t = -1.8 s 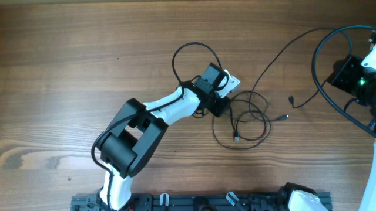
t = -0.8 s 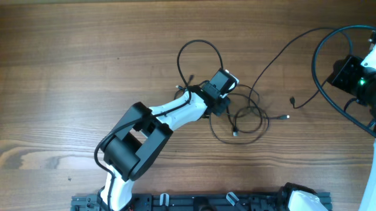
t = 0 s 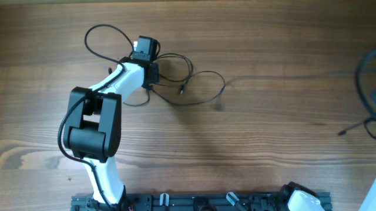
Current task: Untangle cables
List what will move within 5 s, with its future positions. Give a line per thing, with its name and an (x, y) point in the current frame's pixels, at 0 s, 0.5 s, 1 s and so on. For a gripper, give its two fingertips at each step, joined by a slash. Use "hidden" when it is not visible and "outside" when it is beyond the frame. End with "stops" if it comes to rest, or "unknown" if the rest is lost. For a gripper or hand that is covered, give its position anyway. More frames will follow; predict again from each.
black cable with small plugs: (320, 85) (354, 113) (356, 108) (362, 122) (361, 124) (361, 123) (361, 123) (361, 123) hidden (361, 123) (361, 123)
thin black USB cable: (153, 76) (151, 76) (200, 93) (208, 98) stops
black USB cable: (177, 82) (173, 83) (224, 103) (231, 108) stops
robot's left gripper: (143, 76)/(145, 76) (146, 76)/(150, 75) (199, 93)/(204, 94) (207, 98)/(211, 100) (207, 98)/(212, 100) (207, 98)/(212, 99) (208, 95)/(216, 98) (200, 77)/(208, 79) (167, 65)/(175, 64) (165, 63)/(176, 64) (163, 62)/(174, 64)
robot's right gripper: outside outside outside outside outside outside outside (315, 56)/(335, 74) (243, 70)/(269, 72) (237, 86)/(256, 86) (236, 85)/(251, 85)

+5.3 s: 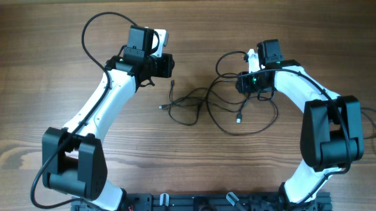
thin black USB cable: (208, 98) (207, 89) (226, 91) (251, 96) (275, 101) (278, 105) (280, 108) (281, 108) (290, 107) (307, 108) (321, 102)
black USB cable: (231, 108) (222, 103) (228, 103) (239, 105) (250, 107) (250, 106) (250, 105) (233, 99) (207, 90) (198, 89) (198, 91)
robot's left gripper: (163, 63)/(174, 64) (164, 71)/(175, 72) (200, 89)/(211, 93) (212, 91)/(223, 96) (215, 94)/(225, 99) (222, 94)/(232, 100) (234, 102)/(244, 109) (225, 101)/(234, 107) (172, 79)/(182, 80) (172, 79)/(182, 80) (174, 83)/(184, 83)
robot's right gripper: (237, 86)/(247, 86) (237, 79)/(237, 79) (292, 52)/(293, 52) (280, 44)/(280, 44) (312, 73)/(312, 73) (335, 72)/(335, 72) (363, 94)/(363, 94) (364, 92)/(364, 93) (359, 74)/(359, 74) outside outside

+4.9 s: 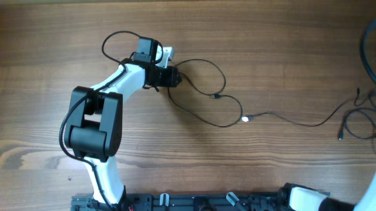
thin black USB cable: (313, 113) (356, 62) (364, 84) (364, 96) (350, 104) (347, 105) stops
robot's left gripper: (172, 80)/(182, 81) (192, 95)/(203, 96) (202, 104)/(213, 107) (203, 105)/(214, 107) (203, 104)/(215, 107) (176, 80)/(193, 82) (125, 73)/(145, 68) (104, 74)/(126, 67) stops
robot's right gripper: outside outside outside outside outside (301, 31)/(329, 46) (204, 69)/(229, 60) (173, 84)/(193, 71) (171, 91)/(186, 75) (170, 95)/(185, 80) (187, 90)/(198, 77)

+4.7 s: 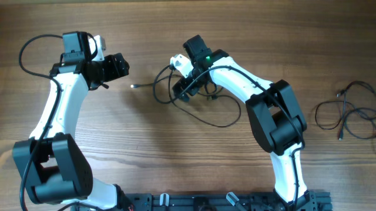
black USB cable: (197, 93) (197, 93) (200, 90) (205, 94) (210, 101) (210, 101) (210, 101) (216, 76) (254, 46) (361, 59) (361, 68)
robot's left gripper: (107, 74)/(128, 66) (108, 74)/(129, 66) (109, 75)/(131, 67) (113, 78)/(133, 69) (114, 80)/(134, 71) (114, 80)/(134, 71) (115, 79)/(135, 71) (116, 79)/(136, 71) (118, 79)/(137, 71) (134, 82)/(154, 75) (150, 82)/(171, 79)
robot's right gripper: (177, 97)/(192, 80) (190, 88)/(197, 81) (198, 76)/(198, 76) (230, 69)/(231, 68) (214, 97)/(215, 97) (210, 100)/(221, 95) (212, 102)/(222, 95) (222, 94)/(222, 94) outside outside outside

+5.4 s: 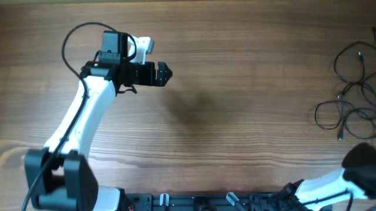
robot's left gripper: (147, 71)/(172, 73) (138, 77)/(168, 82) (116, 104)/(147, 103) (121, 105)/(152, 105) (126, 104)/(155, 105) (113, 114)/(145, 115) (113, 114)/(145, 115) (113, 114)/(145, 115) (102, 114)/(135, 112) (84, 117)/(116, 111) (86, 108)/(118, 104)
robot's right gripper: outside (305, 75)/(337, 86) (250, 113)/(281, 116) (263, 96)/(293, 98) (274, 98)/(305, 101) (284, 105)/(317, 110) (281, 113)/(313, 118) stops

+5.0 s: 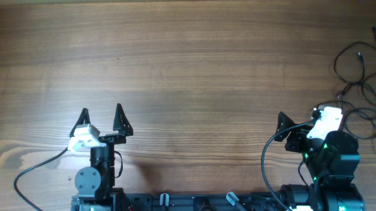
robot's left gripper: (86, 108)/(118, 104) (94, 114)/(123, 109) (91, 113)/(124, 111) stops
robot's right gripper: (280, 114)/(312, 119) (280, 114)/(312, 119) (280, 114)/(312, 119) (280, 114)/(312, 119) (281, 114)/(313, 119) (281, 113)/(317, 110) (270, 110)/(306, 103) (267, 111)/(299, 105) (270, 109)/(301, 106) stops

